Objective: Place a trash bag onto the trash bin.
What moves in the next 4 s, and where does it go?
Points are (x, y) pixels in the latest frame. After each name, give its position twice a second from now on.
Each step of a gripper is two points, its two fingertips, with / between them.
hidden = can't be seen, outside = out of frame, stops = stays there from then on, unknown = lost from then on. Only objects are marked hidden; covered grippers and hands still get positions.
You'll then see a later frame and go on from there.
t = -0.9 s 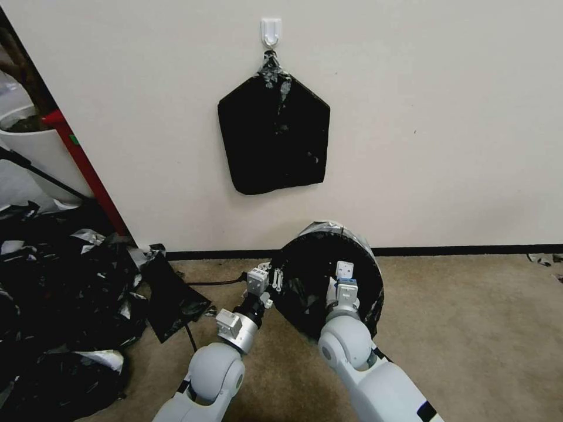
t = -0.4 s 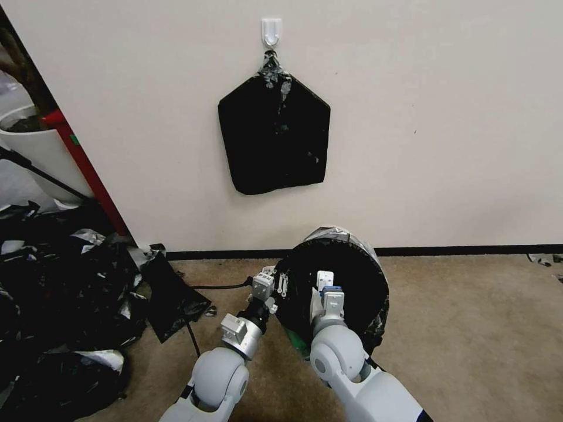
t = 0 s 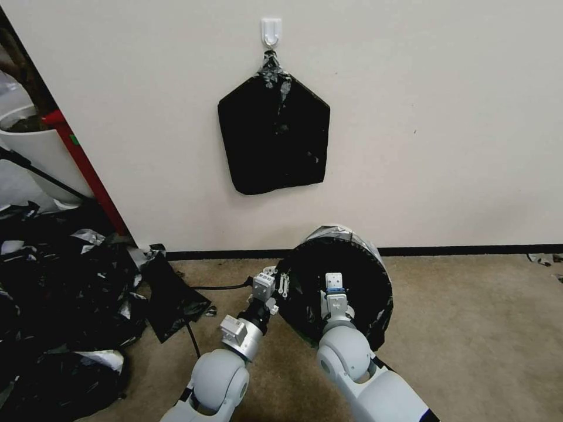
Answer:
black trash bag: (333, 288) (322, 290) (313, 288) (296, 281) (293, 288) (295, 298) stops
pale green trash bin: (332, 293) (321, 295) (312, 291) (295, 283) (293, 291) (294, 303) stops
robot's left gripper: (292, 256)/(293, 256) (279, 256)/(280, 257) (270, 257)/(271, 257) (256, 258)/(256, 258) (245, 291)/(246, 290) (246, 291)/(254, 287) (215, 280)/(241, 269) (189, 225)/(229, 225) (189, 224)/(229, 224)
robot's right gripper: (329, 274)/(329, 274) (318, 258)/(306, 260) (331, 258)/(297, 265) (341, 244)/(300, 248) (381, 225)/(332, 226) (375, 248)/(329, 250) (389, 247)/(344, 244) (438, 248)/(388, 243) (437, 248)/(387, 243)

